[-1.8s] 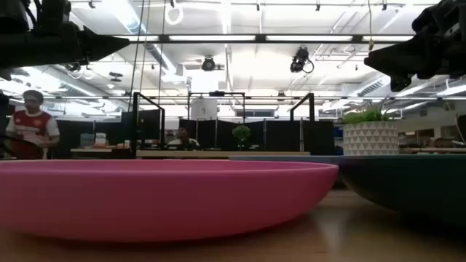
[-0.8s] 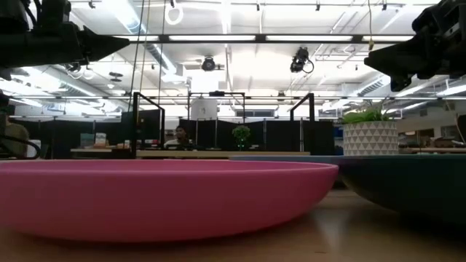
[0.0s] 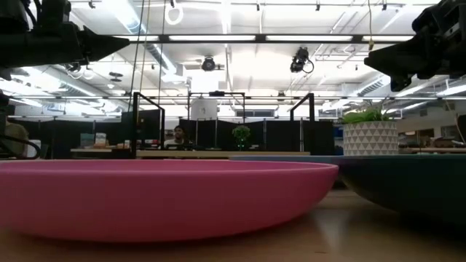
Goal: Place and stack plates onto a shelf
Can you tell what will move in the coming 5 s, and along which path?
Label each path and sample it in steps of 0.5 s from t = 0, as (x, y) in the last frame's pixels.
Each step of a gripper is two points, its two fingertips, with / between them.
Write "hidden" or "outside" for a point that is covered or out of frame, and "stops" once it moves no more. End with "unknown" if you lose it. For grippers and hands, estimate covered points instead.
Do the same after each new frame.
robot's left gripper: (129, 42)/(129, 42) (129, 42)/(129, 42) (129, 42)/(129, 42) (129, 42)/(129, 42) (129, 42)/(129, 42) (129, 42)/(129, 41) (129, 41)/(129, 40) (117, 19)/(115, 18) (120, 34)/(118, 33) (134, 64)/(129, 60) (136, 51)/(130, 43)
robot's right gripper: (368, 57)/(364, 62) (368, 57)/(364, 62) (368, 57)/(364, 62) (368, 57)/(364, 62) (368, 57)/(364, 62) (368, 57)/(364, 62) (368, 40)/(364, 47) (364, 38)/(360, 46) (323, 49)/(320, 54) (297, 75)/(292, 80) (305, 99)/(292, 106)

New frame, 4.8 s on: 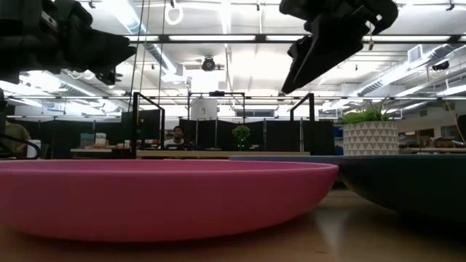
blue plate: (306, 167) (306, 167) (306, 167) (302, 166) (292, 163) (271, 129) (237, 104) (254, 129) (262, 143) stops
robot's left gripper: (136, 51)/(130, 43) (136, 51)/(130, 43) (136, 55)/(130, 47) (136, 58)/(130, 50) (136, 58)/(130, 50) (136, 60)/(130, 51) (138, 61)/(133, 52) (138, 63)/(133, 53) (138, 65)/(133, 55) (137, 69)/(133, 59) (135, 81)/(131, 73)
robot's right gripper: (298, 85)/(286, 93) (318, 125)/(300, 130) (325, 154)/(307, 153) (333, 175)/(316, 171) (333, 170)/(331, 169) (321, 117)/(319, 117) (262, 96)/(261, 96) (262, 132)/(262, 131) (267, 143)/(267, 143) (259, 131)/(258, 129) (278, 128)/(273, 126)

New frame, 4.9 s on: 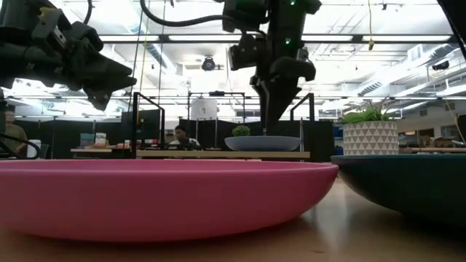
orange plate: hidden hidden hidden hidden hidden hidden (333, 150) (243, 105) (232, 97) (217, 88) (202, 80)
robot's left gripper: (135, 81)/(131, 73) (138, 66)/(133, 60) (139, 60)/(134, 53) (140, 54)/(135, 46) (140, 53)/(135, 46) (140, 53)/(135, 46) (140, 53)/(135, 46) (139, 62)/(133, 56) (149, 77)/(145, 83) (170, 70)/(164, 88) (186, 87)/(179, 100)
robot's right gripper: (270, 128)/(266, 126) (306, 136)/(302, 133) (314, 140)/(311, 137) (358, 160)/(356, 155) (365, 172)/(365, 169) (363, 173)/(363, 173) (344, 142)/(344, 142) (268, 94)/(267, 94) (255, 74)/(254, 74) (246, 66)/(245, 66) (239, 58)/(238, 58)

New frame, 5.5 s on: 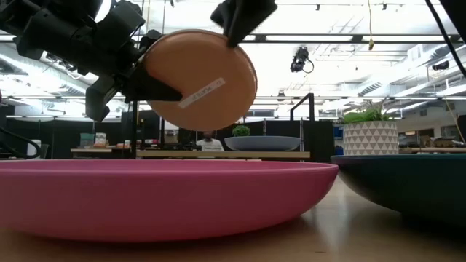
orange plate: (199, 80) (198, 79) (198, 85) (194, 98) (190, 112) (187, 127) (188, 141) (189, 146) stops
robot's left gripper: (183, 92)/(181, 95) (185, 91)/(184, 93) (189, 103)/(189, 106) (191, 102)/(192, 104) (183, 116)/(183, 119) (180, 120)/(179, 125) (183, 132)/(181, 139) (187, 133)/(185, 138) (150, 142)/(139, 144) (139, 141)/(127, 143) (134, 169)/(120, 175)
robot's right gripper: (233, 41)/(227, 46) (260, 25)/(256, 30) (275, 31)/(271, 31) (288, 45)/(283, 49) (301, 84)/(296, 85) (301, 81)/(295, 82) (300, 77)/(294, 79) (301, 77)/(294, 80) (300, 88)/(294, 89) (314, 98)/(306, 99) (303, 98)/(295, 97)

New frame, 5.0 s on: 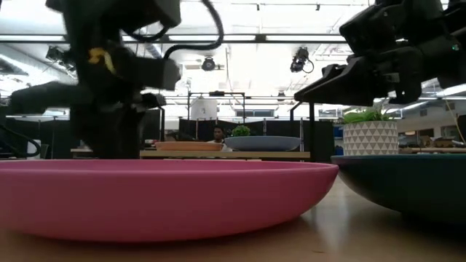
pale green plate: hidden hidden hidden (178, 129) (199, 105) (190, 130) (189, 143) stops
robot's left gripper: (134, 169)/(120, 175) (129, 176)/(115, 183) (125, 177)/(124, 178) (164, 110)/(163, 110) (196, 102)/(196, 103) (188, 127)/(188, 128) (192, 101)/(192, 101) (112, 101)/(107, 97) (93, 111)/(87, 110) (78, 146)/(76, 150) (69, 172)/(65, 175)

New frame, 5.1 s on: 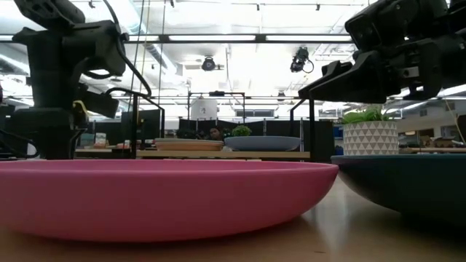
peach plate: hidden hidden hidden hidden hidden hidden hidden (160, 106) (187, 114) (188, 140) (188, 140)
robot's left gripper: (68, 172)/(64, 176) (66, 174)/(61, 177) (79, 172)/(78, 175) (109, 163)/(110, 166) (107, 164)/(108, 167) (97, 168)/(99, 170) (86, 159)/(86, 159) (178, 66)/(178, 66) (195, 109)/(195, 109) (196, 116)/(198, 118) (173, 118)/(175, 123)
robot's right gripper: (310, 94)/(299, 95) (311, 92)/(300, 93) (311, 92)/(300, 93) (312, 91)/(300, 92) (312, 90)/(300, 91) (312, 88)/(300, 90) (312, 88)/(300, 90) (312, 89)/(300, 90) (312, 88)/(300, 90) (315, 91)/(302, 92) (313, 85)/(300, 86)

